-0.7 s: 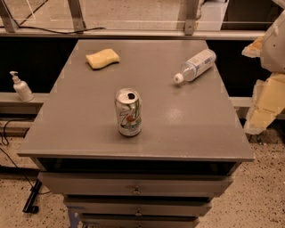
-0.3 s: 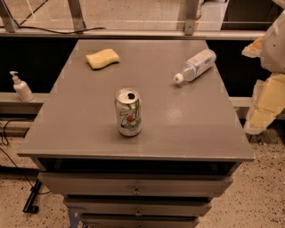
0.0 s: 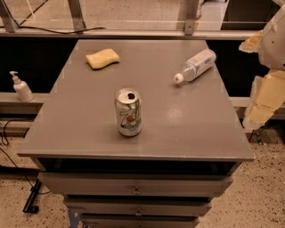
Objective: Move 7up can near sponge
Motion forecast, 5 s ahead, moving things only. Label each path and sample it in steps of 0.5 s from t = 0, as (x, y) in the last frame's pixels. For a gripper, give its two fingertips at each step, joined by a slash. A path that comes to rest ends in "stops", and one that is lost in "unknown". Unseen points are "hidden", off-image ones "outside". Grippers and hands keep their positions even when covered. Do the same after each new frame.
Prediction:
7up can: (129, 112) (129, 112) (129, 112) (129, 112) (129, 112) (129, 112) (129, 112) (128, 113) (130, 108) (137, 96) (149, 77)
robot gripper: (240, 48)/(248, 126) (217, 53)/(220, 119) (201, 59)/(203, 118) (187, 66)/(191, 120) (174, 72)/(179, 122) (161, 78)/(167, 130) (148, 83)/(155, 138) (132, 92)/(130, 130) (128, 91)/(123, 119) (134, 80)/(129, 103) (146, 61)/(139, 82)

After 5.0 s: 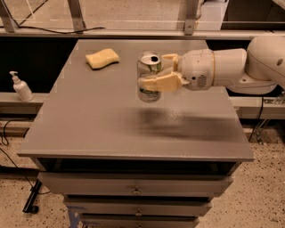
7up can: (149, 77) (139, 66) (130, 56) (123, 49) (124, 49) (124, 49) (124, 49) (123, 49) (123, 49) (121, 51) (120, 52)
robot gripper: (146, 61)/(139, 82) (136, 52)/(130, 71) (126, 43)/(120, 60) (120, 38)/(114, 53) (121, 38)/(115, 52) (122, 39)/(116, 52) (121, 39)/(115, 52) (121, 40)/(114, 52) (120, 40)/(114, 52) (125, 40)/(114, 58) (140, 33)/(118, 65)

